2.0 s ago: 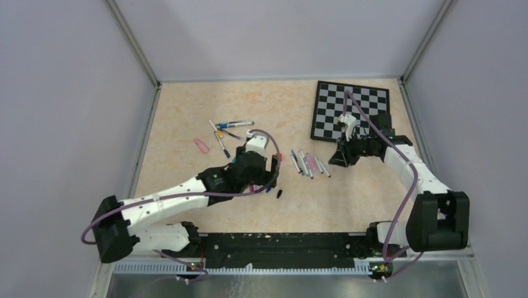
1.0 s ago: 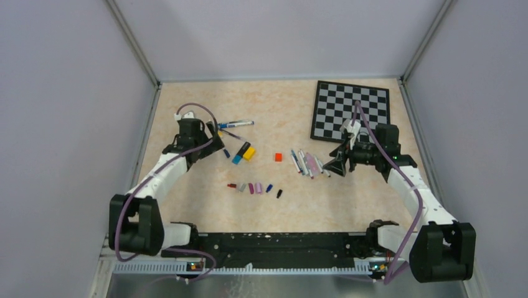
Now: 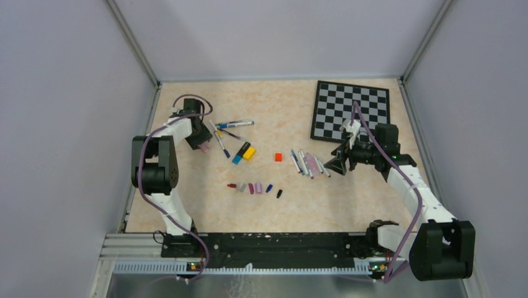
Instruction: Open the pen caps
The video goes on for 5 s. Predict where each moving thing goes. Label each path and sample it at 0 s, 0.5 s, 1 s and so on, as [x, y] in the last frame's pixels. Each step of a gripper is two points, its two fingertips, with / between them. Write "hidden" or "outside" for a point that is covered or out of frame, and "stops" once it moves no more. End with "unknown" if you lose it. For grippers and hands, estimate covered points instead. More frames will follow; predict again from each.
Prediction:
pink highlighter: [201, 146] [201, 146] [201, 146] [209, 144] [261, 141] [305, 138] [310, 141] [311, 141] [312, 152] [313, 164] [312, 169]
robot's left gripper: [199, 147]/[208, 141] [199, 148]/[206, 144] [200, 148]/[204, 145] [209, 143]/[212, 141] [260, 142]/[263, 140] [305, 140]/[308, 138] [310, 143]/[313, 140] [313, 142]/[317, 140] [293, 150]/[308, 142] [285, 155]/[293, 166] [298, 164]/[303, 179]
robot's right gripper: [324, 164]/[331, 154] [324, 164]/[331, 153] [324, 164]/[331, 153] [323, 168]/[328, 156] [323, 168]/[325, 154] [318, 154]/[322, 143] [315, 151]/[321, 144] [314, 146]/[315, 145] [316, 153]/[316, 153] [316, 169]/[316, 168] [314, 175]/[314, 174]

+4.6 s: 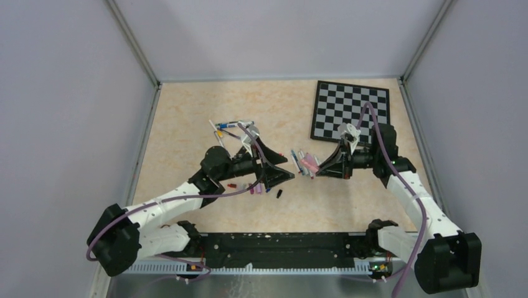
pink highlighter: [314, 167] [311, 170] [310, 171] [309, 171] [309, 170] [302, 170] [299, 166] [298, 161] [300, 164] [306, 173] [308, 177]
robot's left gripper: [288, 160]/[294, 173] [302, 164]/[306, 177] [308, 167]/[310, 171] [309, 168]/[310, 169] [310, 166]/[311, 167] [294, 161]/[295, 162] [293, 164]/[294, 165] [289, 155]/[290, 156] [292, 159]/[292, 160] [299, 168]/[300, 169] [300, 168]/[300, 169]
robot's right gripper: [315, 171]/[315, 170] [314, 175]/[314, 175] [313, 176]/[313, 175] [313, 178]/[312, 173] [311, 175]/[311, 174] [310, 175]/[309, 174] [310, 176]/[309, 175] [311, 182]/[311, 174] [311, 171]/[311, 171] stops

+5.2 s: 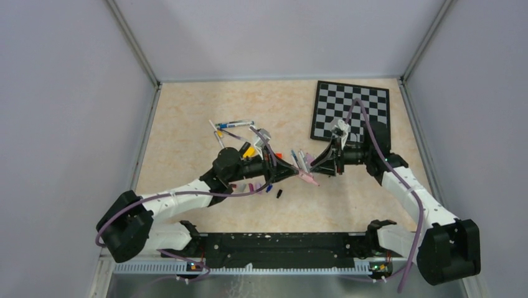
pink highlighter: [307, 178] [302, 186] [297, 196] [306, 193] [325, 179] [340, 167] [339, 163] stops
robot's left gripper: [298, 170]/[299, 171] [294, 177]/[295, 178] [292, 186]/[293, 186] [302, 181]/[303, 181] [322, 163]/[323, 163] [337, 155]/[337, 155] [336, 154]/[338, 153] [330, 151]/[335, 151] [313, 136]/[320, 138] [253, 131]/[274, 136] [224, 143]/[246, 142]
robot's right gripper: [310, 168]/[310, 164] [317, 167]/[318, 162] [320, 168]/[321, 163] [323, 166]/[325, 161] [339, 154]/[343, 149] [343, 152]/[347, 147] stops

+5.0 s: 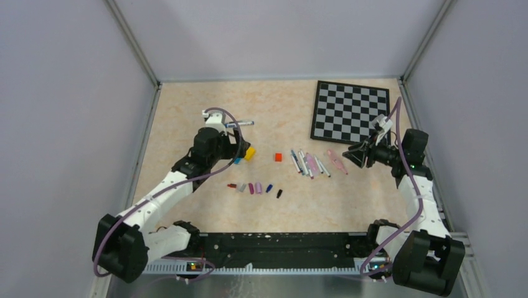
black highlighter with blue tip: [242, 151] [242, 151] [242, 151] [242, 151] [241, 151] [243, 146] [275, 146] [295, 149] [314, 152] [323, 154] [320, 163]
blue highlighter cap: [236, 160] [236, 160] [236, 160] [236, 160] [236, 160] [237, 154] [269, 156] hidden hidden hidden [310, 179]
robot's left gripper: [225, 144]/[246, 144] [231, 152]/[247, 156] [233, 156]/[242, 161] [233, 155]/[241, 159] [236, 158]/[240, 160] [238, 153]/[242, 154] [269, 152]/[272, 154] [304, 164]/[307, 168] [311, 167]/[315, 170] [311, 165]/[315, 169] [295, 160]/[312, 178]
robot's right gripper: [344, 152]/[348, 148] [344, 152]/[348, 148] [344, 152]/[348, 148] [344, 152]/[348, 148] [344, 152]/[348, 148] [344, 153]/[348, 148] [338, 157]/[342, 151] [330, 144]/[335, 141] [318, 152]/[323, 153] [317, 156]/[317, 156] [317, 164]/[317, 164]

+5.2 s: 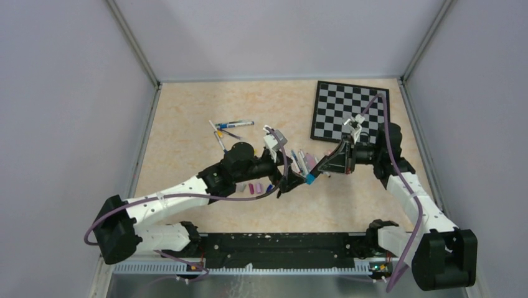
black highlighter with blue tip: [318, 168] [319, 169] [319, 170] [318, 174] [315, 178] [314, 179] [319, 166] [333, 161] [345, 155] [352, 153] [356, 157]
blue highlighter cap: [310, 179] [311, 180] [311, 181] [310, 184] [305, 187] [302, 187] [288, 186] [279, 188] hidden hidden hidden
robot's left gripper: [294, 162]/[306, 179] [309, 183]/[313, 194] [314, 184]/[316, 190] [315, 187]/[315, 187] [308, 191]/[308, 191] [306, 191]/[306, 191] [299, 181]/[299, 182] [280, 193]/[280, 194] [291, 197]/[291, 198] stops
robot's right gripper: [317, 166]/[317, 165] [318, 171]/[318, 170] [318, 171]/[317, 170] [317, 174]/[316, 170] [312, 172]/[312, 164] [310, 182]/[310, 180] [316, 168]/[316, 167] [330, 162]/[331, 161] [346, 152]/[347, 152] [351, 152]/[352, 152] [354, 156]/[355, 156]

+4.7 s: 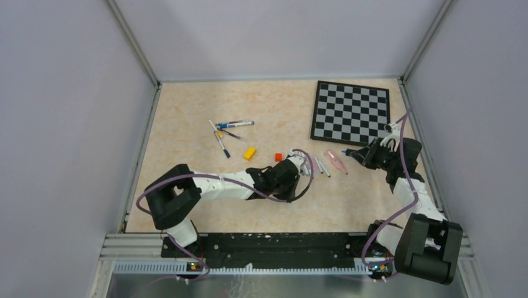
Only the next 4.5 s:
robot's left gripper: [291, 196]/[294, 197] [290, 196]/[293, 198] [290, 194]/[295, 197] [290, 187]/[295, 190] [285, 177]/[294, 182] [262, 164]/[283, 173] [222, 151]/[242, 148] [216, 148]/[236, 142] [220, 148]/[229, 146] [220, 148]/[225, 147]

